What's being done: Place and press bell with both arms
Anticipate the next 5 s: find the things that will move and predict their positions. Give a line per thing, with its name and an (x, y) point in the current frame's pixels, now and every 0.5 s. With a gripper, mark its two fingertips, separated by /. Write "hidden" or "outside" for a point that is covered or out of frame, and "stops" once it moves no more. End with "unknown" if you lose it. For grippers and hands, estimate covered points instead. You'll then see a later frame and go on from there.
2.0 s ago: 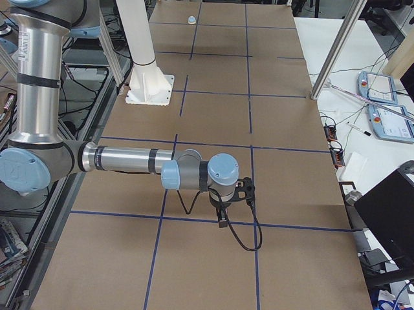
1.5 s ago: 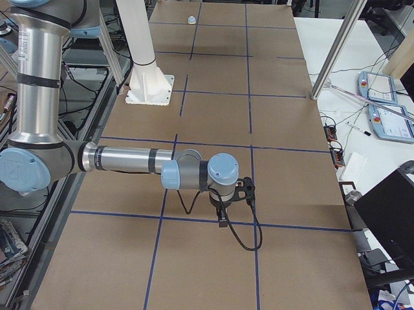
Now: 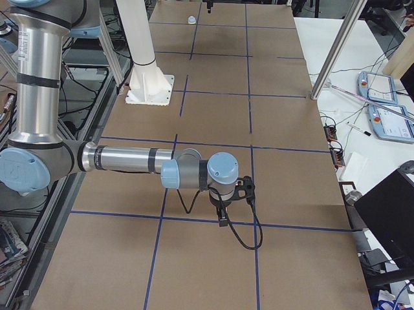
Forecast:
small white bell: (192, 20) (192, 20) (192, 20) (192, 20) (196, 19) (200, 18) (208, 19) (222, 27) (237, 34) (240, 56) (243, 77)
robot's left gripper: (213, 13)/(210, 19) (204, 21)/(201, 26) (197, 23)/(194, 28) (195, 23)/(192, 28) (195, 24)/(192, 29) (198, 25)/(195, 29) (210, 21)/(207, 24) (224, 22)/(222, 26) (238, 38)/(237, 42) (247, 63)/(247, 68) (248, 85)/(248, 92)

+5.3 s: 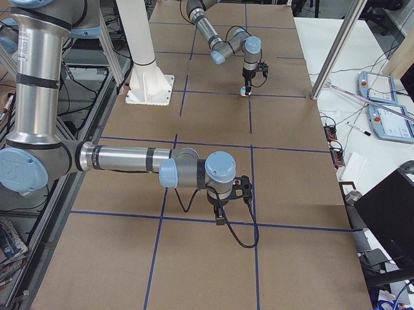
robot's left gripper: (246, 91)/(246, 97) (245, 91)/(246, 98) (246, 89)/(247, 98) (251, 80)/(252, 89) (248, 55)/(247, 63) (246, 28)/(244, 34) (242, 6)/(240, 12) outside/(230, 3) outside/(226, 3) stops
robot's right gripper: (216, 197)/(219, 220) (216, 197)/(219, 220) (216, 197)/(219, 220) (216, 197)/(219, 220) (217, 196)/(220, 219) (220, 187)/(225, 209) (230, 156)/(234, 174) (237, 116)/(239, 132) (238, 91)/(238, 103) (244, 79)/(244, 89) (247, 84)/(247, 86)

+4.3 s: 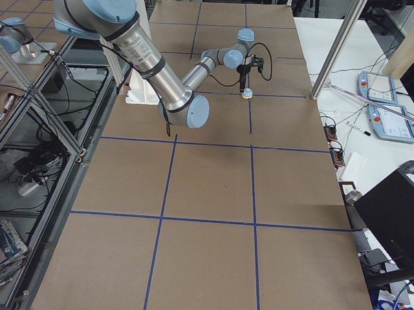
robot's right gripper: (242, 82)/(242, 93) (246, 81)/(246, 86) (248, 88)/(248, 88) (248, 88)/(248, 88) (248, 90)/(248, 90) (247, 89)/(247, 89) (253, 82)/(253, 82) (264, 91)/(264, 98) (271, 121)/(275, 136) (257, 159)/(264, 177) (233, 187)/(235, 208)

